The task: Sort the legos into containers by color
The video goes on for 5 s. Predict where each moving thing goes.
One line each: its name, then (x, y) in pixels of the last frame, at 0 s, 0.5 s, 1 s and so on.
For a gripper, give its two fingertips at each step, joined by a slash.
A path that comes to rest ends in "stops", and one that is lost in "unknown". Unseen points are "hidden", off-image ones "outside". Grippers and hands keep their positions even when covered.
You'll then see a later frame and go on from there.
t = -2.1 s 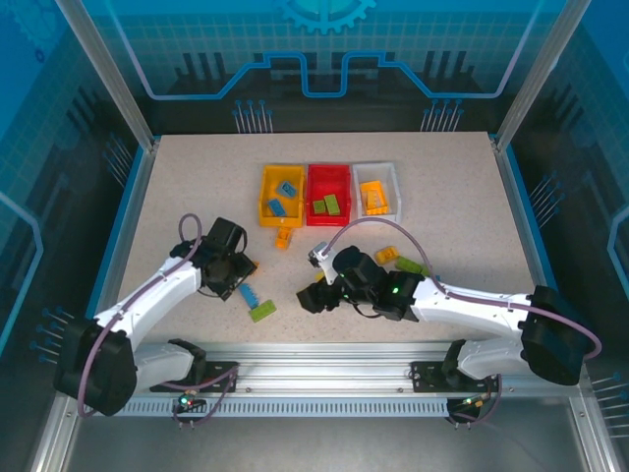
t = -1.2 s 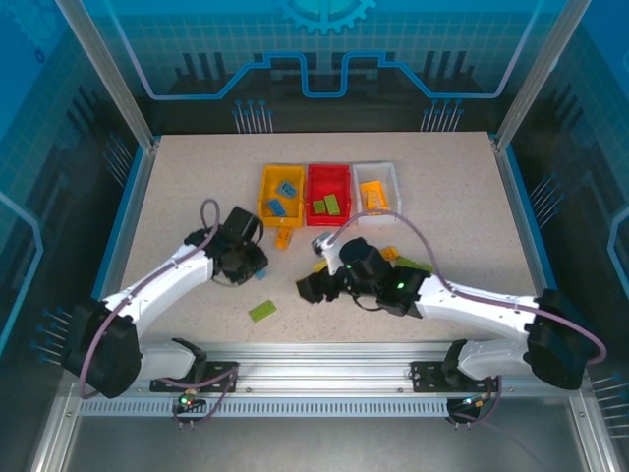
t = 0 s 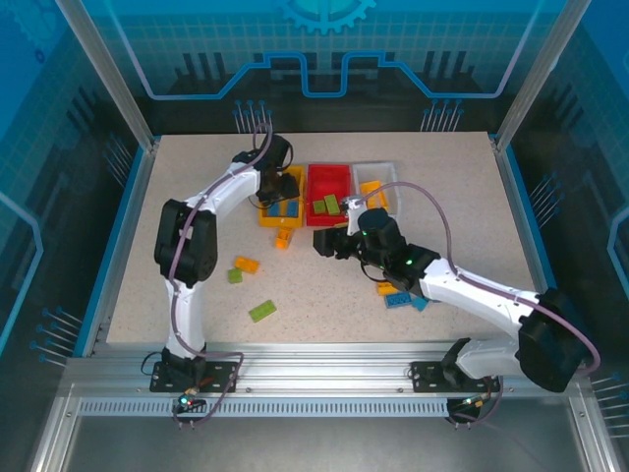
orange lego brick: (283, 238) (283, 238) hidden hidden hidden (374, 189) stops
robot's left gripper: (276, 199)/(291, 195) (241, 213)/(260, 205) (228, 246)/(248, 240) (233, 251)/(252, 244) (269, 238)/(287, 232) (324, 214)/(342, 209) (327, 213)/(345, 208) (309, 213)/(328, 207) (272, 251)/(292, 243) (252, 297)/(275, 293) (248, 308)/(279, 313)
robot's right gripper: (315, 232)/(335, 227) (275, 244)/(303, 240) (269, 240)/(295, 242) (284, 238)/(293, 239) (326, 212)/(336, 212) (376, 178)/(385, 178) (369, 184)/(388, 182) (379, 161)/(402, 160) (363, 231)/(386, 224) (331, 303)/(351, 290) (327, 301)/(347, 288)

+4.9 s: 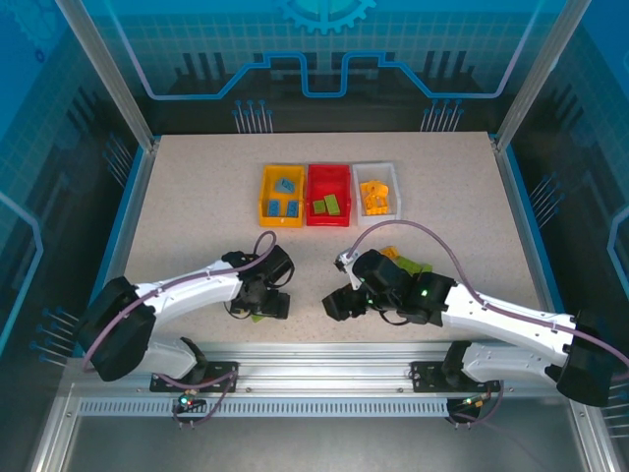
long green lego brick: (262, 311) (265, 313) (271, 313) (302, 258) (315, 230) (322, 213) (329, 195) stops
robot's left gripper: (248, 309)/(278, 313) (256, 311)/(280, 314) (267, 314)/(279, 315) (294, 267)/(306, 267) (322, 190)/(332, 189) (331, 185)/(343, 182) (328, 188)/(343, 184) (291, 204)/(311, 198) (210, 257)/(228, 243) (198, 271)/(216, 256) (194, 277)/(213, 262)
robot's right gripper: (327, 301)/(347, 288) (326, 300)/(347, 287) (326, 296)/(345, 284) (353, 256)/(373, 253) (359, 191)/(378, 194) (359, 188)/(378, 192) (361, 190)/(379, 195) (315, 245)/(336, 240) (262, 282)/(276, 258) (251, 280)/(262, 258) (245, 271)/(252, 258)

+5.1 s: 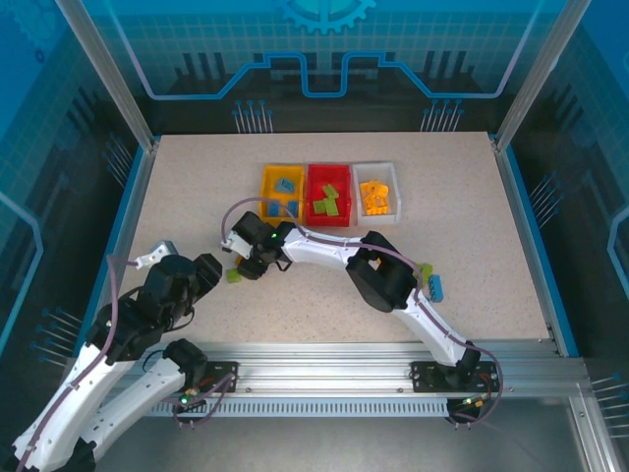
orange lego brick: (245, 264) (321, 214) hidden (366, 184) stops
robot's left gripper: (194, 277)/(213, 262) (232, 261)/(252, 248) (312, 228)/(331, 221) (332, 215)/(352, 209) (321, 217)/(341, 211) (251, 252)/(277, 244) (218, 279)/(245, 272) (227, 279)/(241, 275) (252, 256)/(262, 254) (316, 191)/(326, 189) (329, 188)/(338, 187)
robot's right gripper: (246, 270)/(252, 259) (287, 227)/(295, 219) (374, 183)/(385, 183) (365, 180)/(380, 181) (372, 166)/(390, 167) (321, 244)/(343, 231) (294, 298)/(313, 280) (291, 294)/(310, 278) (321, 252)/(341, 243) (369, 202)/(391, 206) (351, 184)/(370, 188)

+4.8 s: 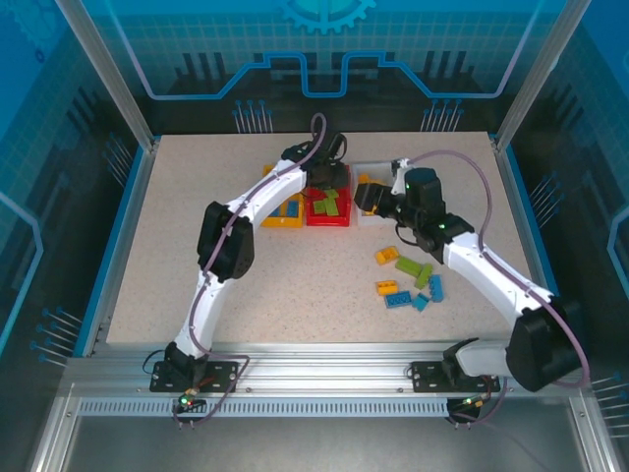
orange lego brick: (386, 256) (386, 256) (386, 256) (386, 256) (386, 256) (386, 256) (386, 256) (386, 256) (381, 227) (376, 199) (375, 200)
robot's left gripper: (332, 182)/(340, 181) (324, 190)/(339, 189) (329, 166)/(347, 163) (334, 220)/(352, 221) (331, 272)/(349, 275) (323, 264)/(341, 267) (320, 259)/(339, 263) (320, 259)/(338, 263) (323, 254)/(343, 258) (336, 245)/(356, 250) (344, 248)/(363, 253)
robot's right gripper: (359, 190)/(379, 193) (348, 184)/(367, 187) (383, 194)/(404, 199) (415, 252)/(434, 261) (403, 264)/(423, 275) (375, 246)/(389, 263) (376, 246)/(384, 260) (382, 252)/(387, 262) (386, 225)/(393, 232) (366, 193)/(376, 195) (368, 188)/(388, 191)

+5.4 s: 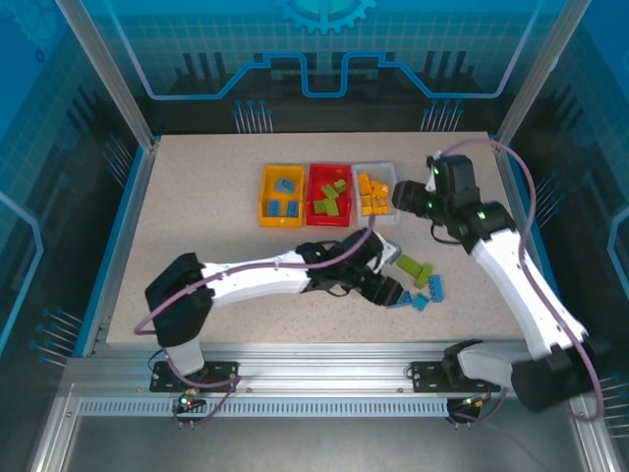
long blue lego brick: (398, 300) (398, 300) (398, 300) (398, 300) (397, 298) (376, 270) (321, 220) (283, 202) stops
robot's left gripper: (380, 282)/(397, 294) (398, 289)/(414, 308) (410, 283)/(417, 308) (405, 287)/(409, 310) (406, 292)/(408, 303) (406, 266)/(411, 276) (323, 195)/(332, 198) (278, 190)/(288, 190) (274, 193)/(292, 193) (277, 179)/(299, 178) (322, 261)/(342, 271)
robot's right gripper: (400, 192)/(423, 198) (423, 234)/(450, 242) (453, 250)/(477, 264) (456, 249)/(480, 265) (454, 250)/(477, 265) (449, 243)/(473, 256) (371, 227)/(394, 226) (313, 222)/(335, 215) (303, 217)/(325, 212) (346, 237)/(371, 237) (374, 273)/(395, 288)

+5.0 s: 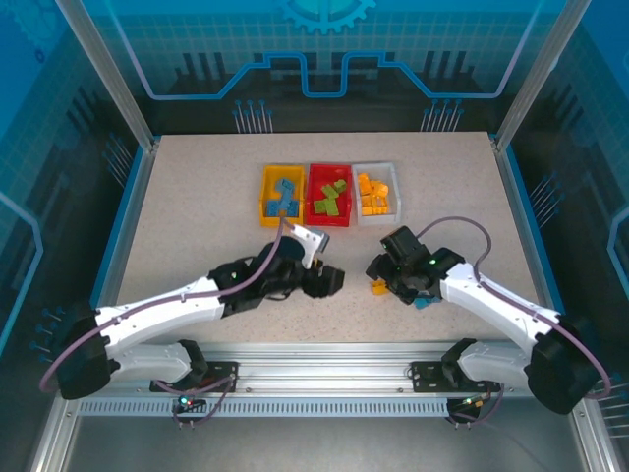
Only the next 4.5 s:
orange lego brick: (381, 286) hidden hidden hidden (379, 199) stops
robot's left gripper: (322, 263)/(342, 273) (326, 271)/(346, 282) (327, 267)/(347, 278) (328, 224)/(351, 227) (335, 222)/(358, 225) (335, 227)/(357, 229) (381, 267)/(401, 281) (410, 295)/(427, 316) (415, 296)/(428, 316) (424, 296)/(429, 305)
robot's right gripper: (374, 273)/(395, 289) (377, 282)/(387, 301) (379, 277)/(384, 286) (386, 192)/(394, 195) (380, 194)/(391, 195) (379, 188)/(396, 189) (423, 193)/(446, 201) (448, 236)/(476, 248) stops

